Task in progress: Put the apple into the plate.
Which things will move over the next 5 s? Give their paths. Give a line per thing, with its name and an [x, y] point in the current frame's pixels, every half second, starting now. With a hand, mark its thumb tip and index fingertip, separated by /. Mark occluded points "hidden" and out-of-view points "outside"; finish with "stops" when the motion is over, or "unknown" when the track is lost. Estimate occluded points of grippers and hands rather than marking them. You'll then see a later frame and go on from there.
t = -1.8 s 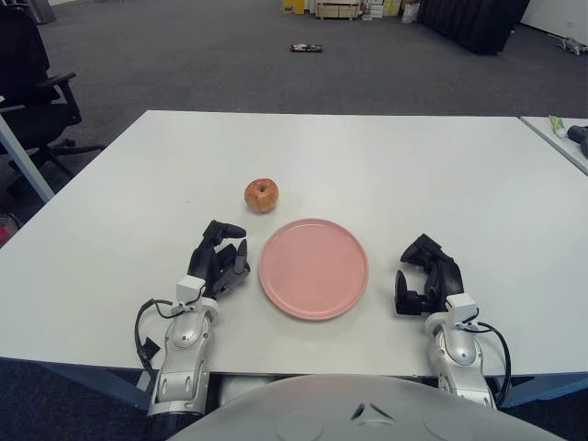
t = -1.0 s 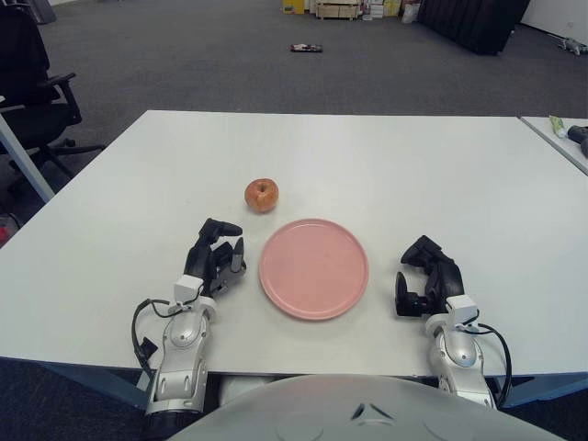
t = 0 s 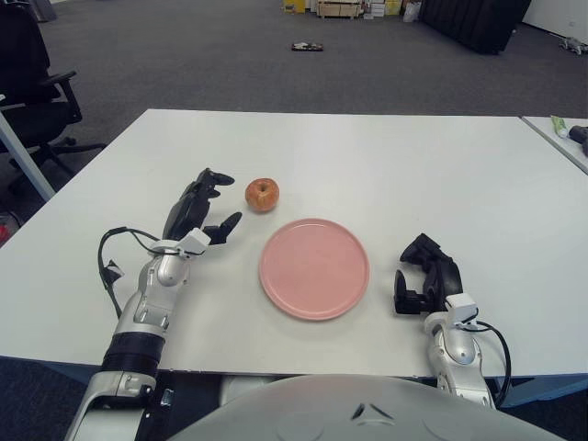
left robot hand: [240, 214]/[232, 181] [248, 207]/[231, 150] [260, 196]/[242, 132] [269, 193]/[259, 128] [277, 198]/[274, 133] [282, 205]/[286, 142] [275, 217]/[284, 156] [269, 224]/[280, 165] [265, 222]/[276, 164] [261, 219]/[272, 165] [257, 216]/[266, 167]
right robot hand: [399, 271]/[401, 259] [400, 270]/[402, 258] [400, 269]/[402, 257] [400, 269]/[403, 257] [402, 271]/[405, 259] [404, 272]/[407, 260] [407, 274]/[410, 262] [410, 276]/[412, 263] [412, 276]/[414, 263] [414, 276]/[417, 263] [416, 275]/[420, 263]

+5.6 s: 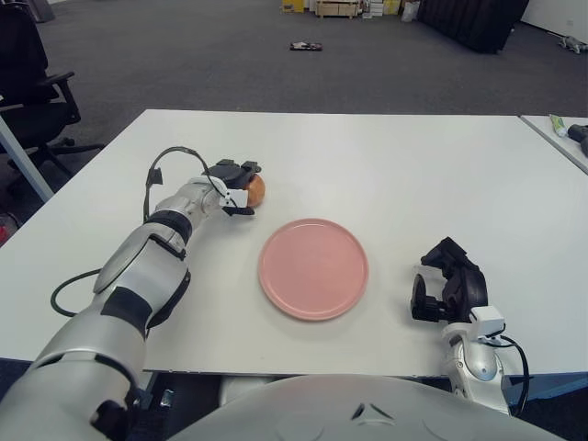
red apple: [249, 190] [253, 192] [254, 192] [252, 192] [251, 192] [247, 193] [244, 192] [239, 179] [238, 164] [251, 160] [284, 195]
left robot hand: [253, 212]/[260, 170] [258, 214]/[268, 172] [258, 215]/[272, 179] [256, 216]/[273, 186] [253, 215]/[271, 187] [253, 213]/[267, 187] [252, 210]/[265, 185] [246, 199]/[261, 173] [243, 186]/[262, 159] [256, 182]/[276, 154] [282, 219]/[311, 196]

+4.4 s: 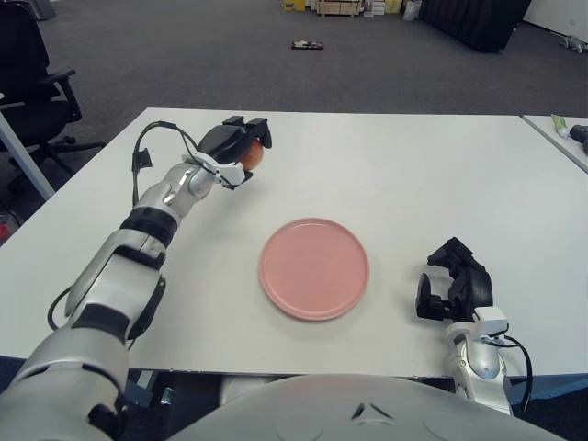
red apple: [244, 153] [278, 188] [306, 222] [313, 246] [312, 257] [311, 259] [314, 263] [320, 268] stops
left robot hand: [251, 175]/[269, 146] [277, 211]/[304, 188] [299, 246]/[334, 229] [302, 266]/[339, 261] [299, 274]/[335, 276] [298, 278]/[333, 280] [302, 285]/[337, 282] [311, 297]/[356, 281] [315, 295]/[371, 267] [315, 280]/[376, 240] [310, 243]/[363, 194]

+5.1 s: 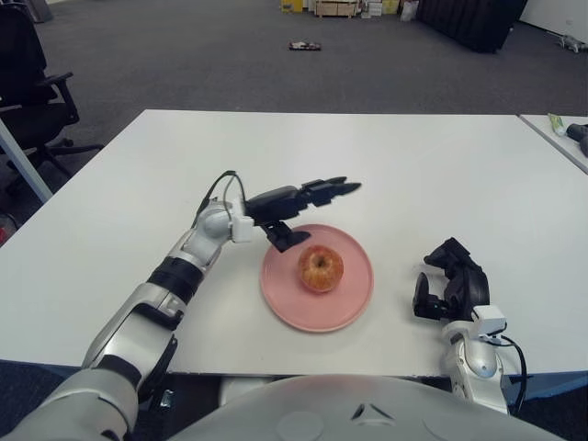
left robot hand: [309, 234]/[359, 185] [274, 217]/[304, 132] [266, 205]/[279, 148] [264, 210]/[278, 197] [266, 210]/[275, 224] [264, 221]/[269, 223] [260, 229]/[261, 222] [255, 232]/[254, 222] [249, 234]/[246, 222] [243, 236]/[239, 222] [237, 237]/[234, 224]

